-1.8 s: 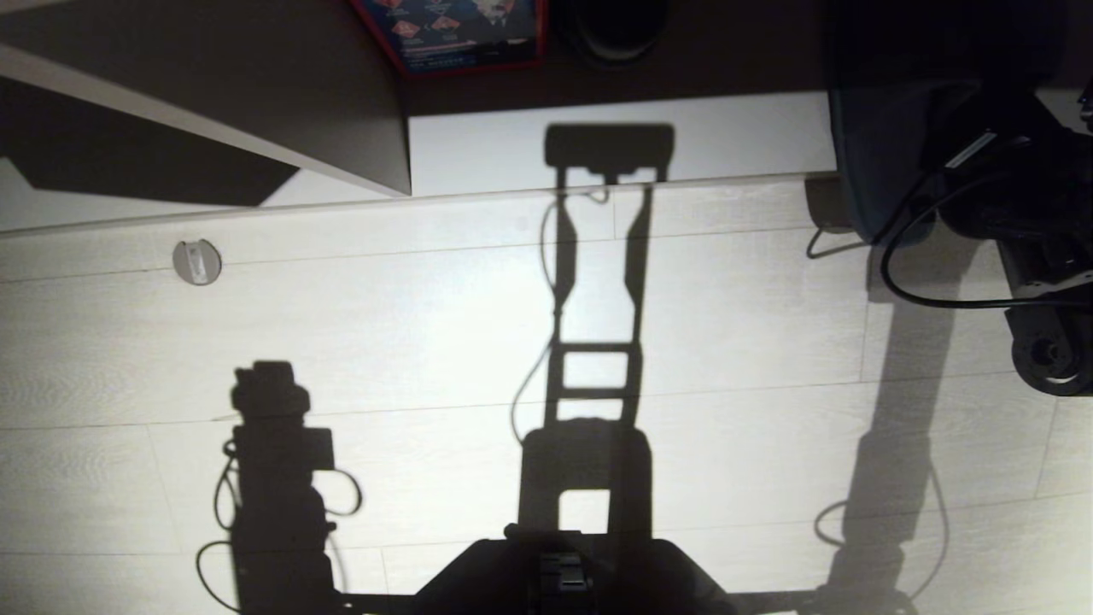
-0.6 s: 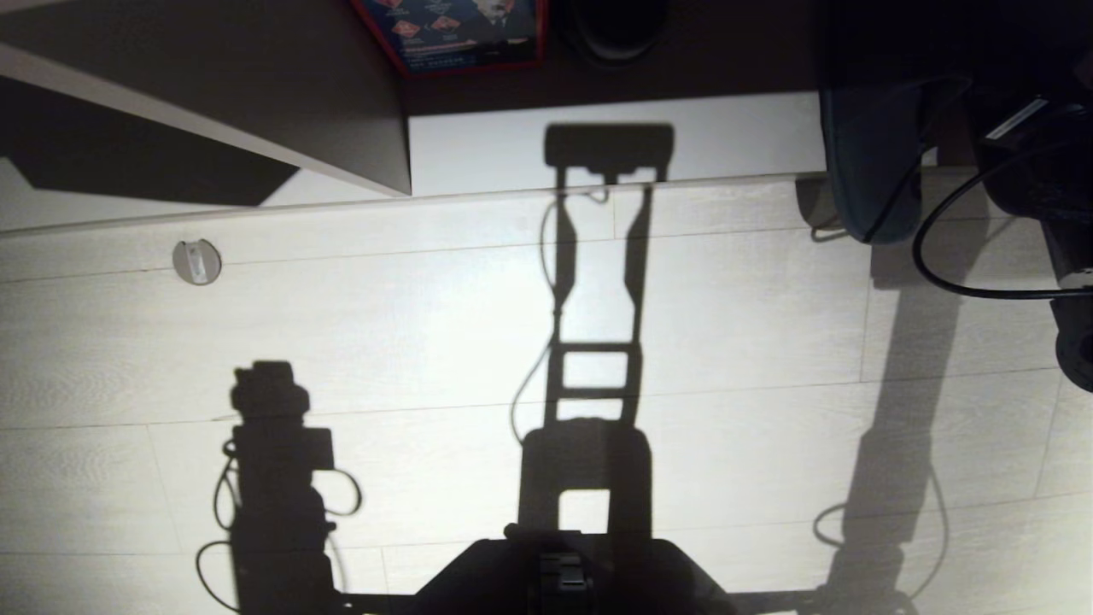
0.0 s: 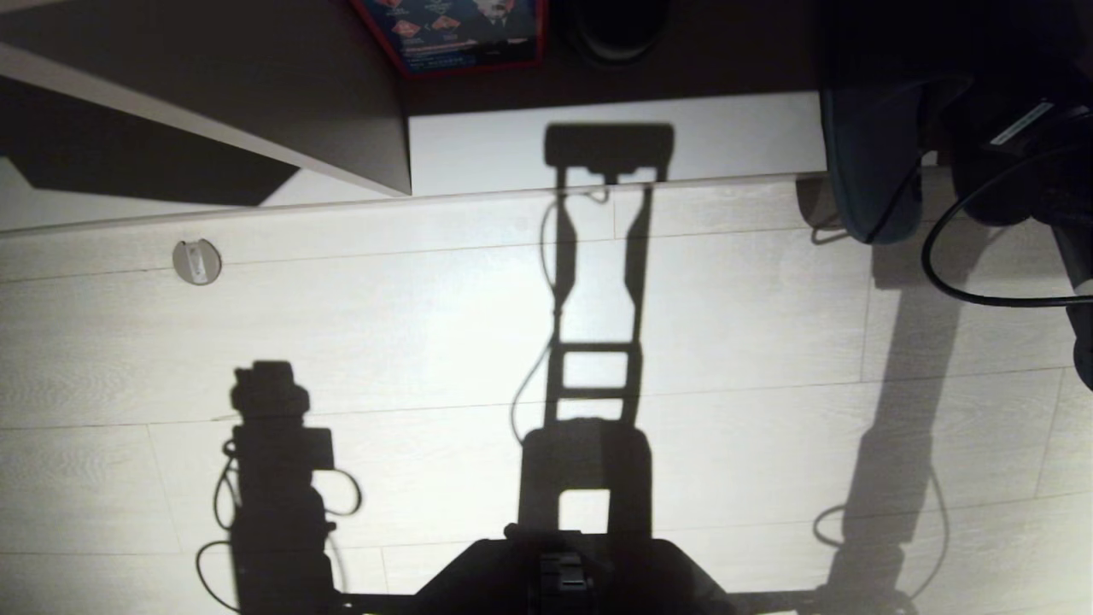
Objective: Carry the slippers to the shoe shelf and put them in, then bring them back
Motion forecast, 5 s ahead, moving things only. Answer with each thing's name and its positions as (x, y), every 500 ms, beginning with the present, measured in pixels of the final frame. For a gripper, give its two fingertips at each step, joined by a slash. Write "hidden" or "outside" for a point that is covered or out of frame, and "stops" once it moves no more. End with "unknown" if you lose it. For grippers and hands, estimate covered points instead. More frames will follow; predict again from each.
dark blue slipper: (874, 92) (874, 92) (874, 92) (873, 92) (870, 88) (868, 81) (868, 76) (872, 74) (895, 71) (886, 71) (883, 72)
robot's right gripper: (1023, 49)/(1058, 56) (990, 60)/(1070, 75) (946, 90)/(1039, 105) (940, 82)/(1039, 98) (922, 80)/(1021, 94) (901, 72)/(999, 84) (898, 66)/(996, 77) (902, 62)/(998, 72) (938, 64)/(969, 67) (967, 56)/(970, 57) (1020, 27)/(1023, 27)

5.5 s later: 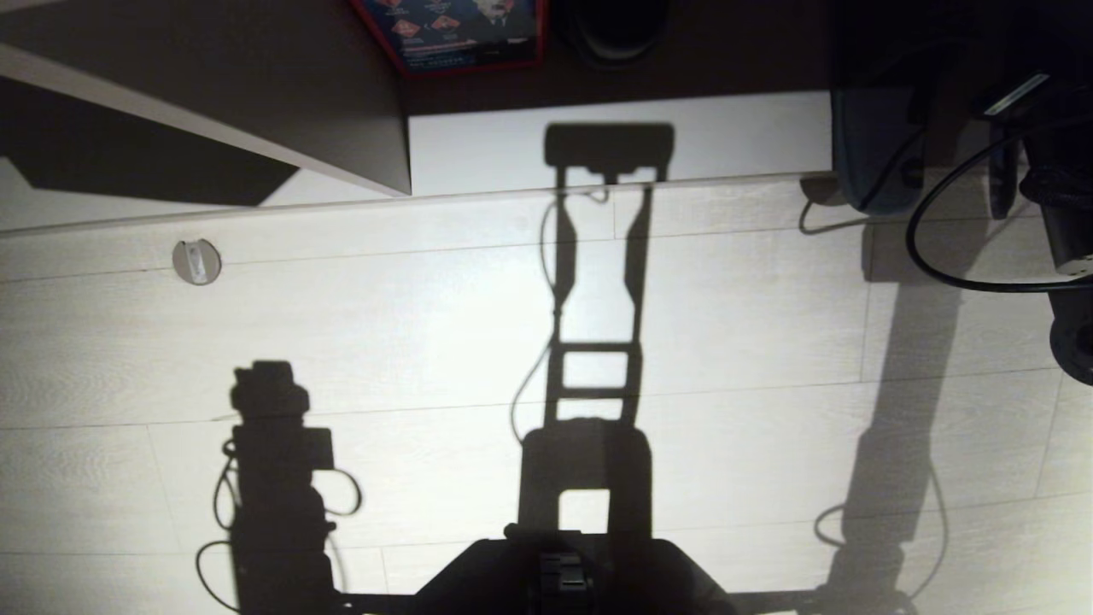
dark blue slipper: (883, 72) (883, 72) (883, 72) (869, 72) (856, 72) stops
dark blue slipper: (1018, 79) (1002, 79) (989, 79) (984, 79) stops
robot's right gripper: (1043, 10)/(1046, 10) (996, 27)/(999, 27) (979, 41)/(982, 41) (950, 39)/(1011, 46) (943, 33)/(1034, 43) (948, 36)/(1052, 48) (951, 54)/(1060, 66) (948, 83)/(1059, 94) (927, 108)/(1035, 118) (907, 97)/(1013, 106) (920, 63)/(1029, 74)

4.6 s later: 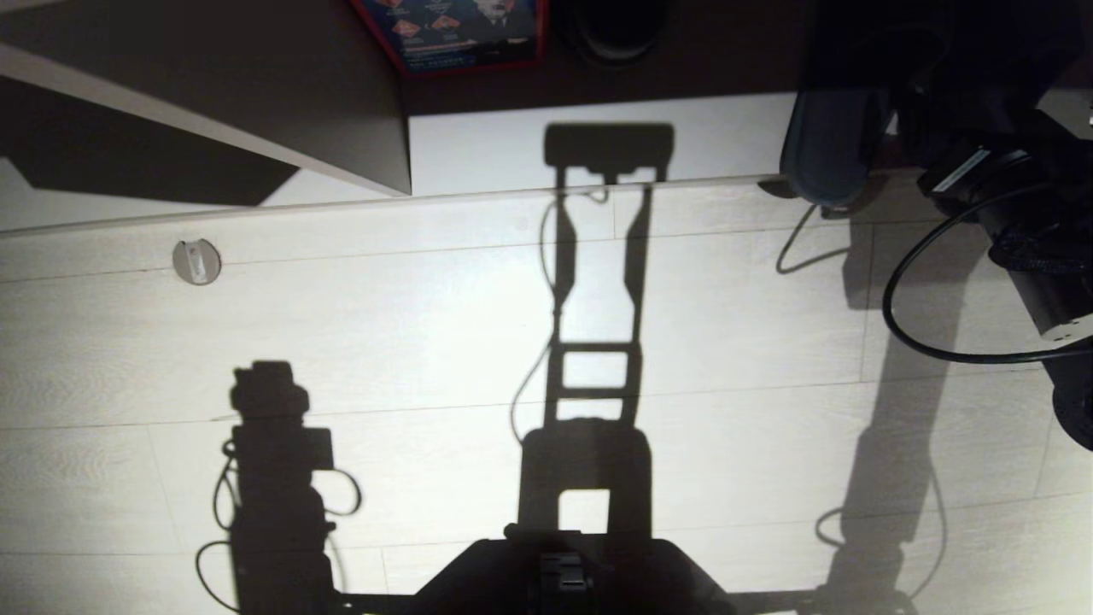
dark blue slipper: (979, 79) (979, 79) (979, 79) (979, 79) (979, 79) (979, 79) (978, 78) (974, 76) (966, 73) (961, 70) (956, 67)
robot's right gripper: (909, 91)/(1015, 100) (920, 61)/(1030, 71) (905, 68)/(1011, 77) (884, 77)/(986, 86) (886, 60)/(988, 70) (890, 40)/(993, 51) (884, 41)/(985, 52) (878, 35)/(978, 45) (870, 32)/(969, 41) (862, 31)/(960, 40) (862, 29)/(959, 38)

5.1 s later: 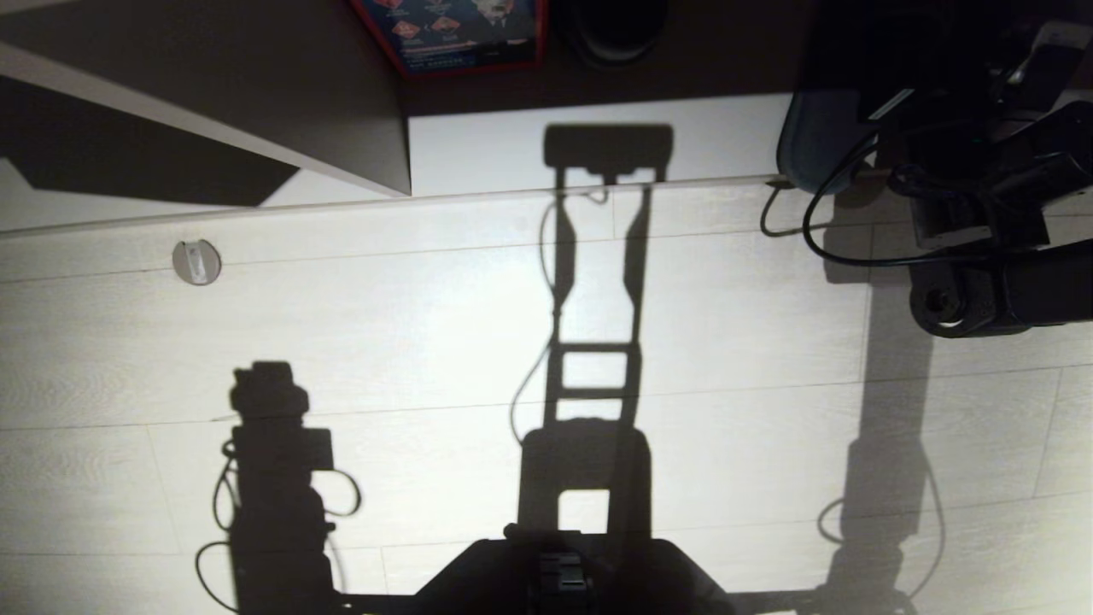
dark blue slipper: (847, 61) (852, 63) (857, 64) (869, 70) (912, 97) (954, 124) (993, 191) (1022, 368) (1066, 520) (1022, 595) (1004, 601)
dark blue slipper: (955, 67) (956, 67) (958, 68) (968, 73) (1011, 99) (1053, 125) (1086, 186) (1090, 344) hidden (1091, 572) (1091, 581)
robot's right gripper: (870, 29)/(953, 37) (900, 31)/(926, 34) (910, 34)/(914, 34) (912, 36)/(915, 37) (924, 59)/(927, 59) (998, 52)/(1002, 52) (1026, 140)/(1030, 140) (1053, 300)/(1057, 300) outside outside outside

